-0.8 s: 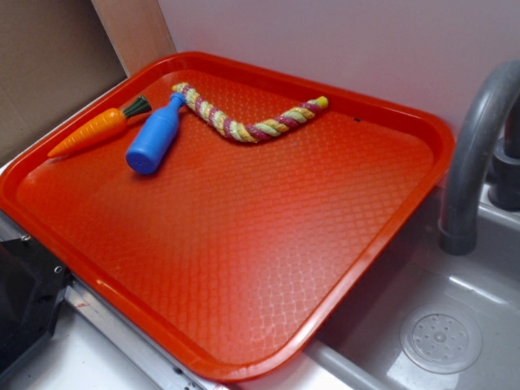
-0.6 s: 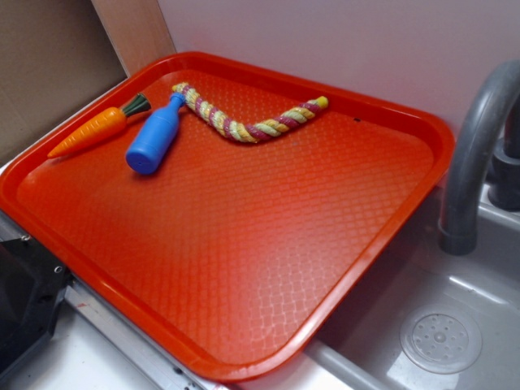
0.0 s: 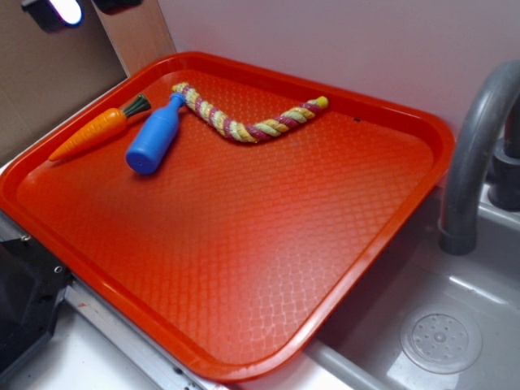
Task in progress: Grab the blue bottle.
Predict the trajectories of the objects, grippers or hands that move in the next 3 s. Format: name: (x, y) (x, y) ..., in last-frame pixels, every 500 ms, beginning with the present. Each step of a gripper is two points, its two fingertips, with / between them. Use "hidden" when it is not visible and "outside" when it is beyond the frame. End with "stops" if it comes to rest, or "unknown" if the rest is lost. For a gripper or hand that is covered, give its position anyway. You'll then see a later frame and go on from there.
blue bottle: (155, 136) (155, 136) (155, 136) (150, 115) (142, 80) (133, 44) (128, 23)
robot's right gripper: (84, 16)/outside (96, 46)/(153, 31) (122, 89)/(177, 84) (144, 136)/(196, 140) (152, 137)/(194, 140) (151, 82)/(186, 91) (121, 4)/(142, 4)

